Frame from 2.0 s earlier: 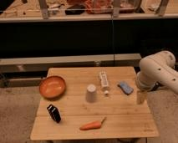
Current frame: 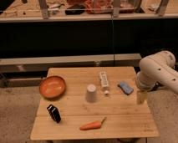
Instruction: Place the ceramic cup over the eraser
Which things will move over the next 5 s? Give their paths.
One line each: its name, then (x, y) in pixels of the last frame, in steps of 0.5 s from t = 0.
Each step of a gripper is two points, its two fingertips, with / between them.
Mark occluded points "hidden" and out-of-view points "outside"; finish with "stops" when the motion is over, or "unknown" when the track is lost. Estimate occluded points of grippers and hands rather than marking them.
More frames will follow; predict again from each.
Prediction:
robot's right gripper: (138, 104)/(133, 84) (138, 104)/(133, 84) (129, 99)/(122, 79) (123, 97)/(116, 78) (116, 95)/(108, 77) (110, 94)/(102, 76) (105, 93)/(96, 76) (101, 94)/(92, 79) (97, 97)/(87, 82) (95, 98)/(85, 83) (95, 99)/(84, 85)

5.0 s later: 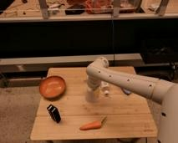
white ceramic cup: (91, 93) (89, 94) (88, 94) (86, 94) (84, 94) (82, 94) (81, 94) (79, 94) (74, 97) (68, 102) (69, 100)
robot's right gripper: (95, 99)/(84, 85) (95, 100)/(84, 86) (94, 99)/(85, 87) (91, 97)/(87, 91) (90, 93)/(89, 92) (89, 92)/(88, 91) (84, 90)/(83, 89) (79, 91)/(78, 91) (70, 96)/(69, 95) (62, 101)/(61, 101) (66, 98)/(65, 98)

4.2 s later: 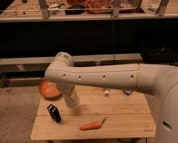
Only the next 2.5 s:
white ceramic cup: (71, 99) (66, 103) (69, 99) (69, 97) (66, 98) (63, 100)
robot's right gripper: (68, 98)/(67, 97) (62, 103)/(60, 102) (68, 95)/(67, 94) (66, 95)/(65, 94) (64, 96)/(63, 95) (61, 98)/(60, 98)

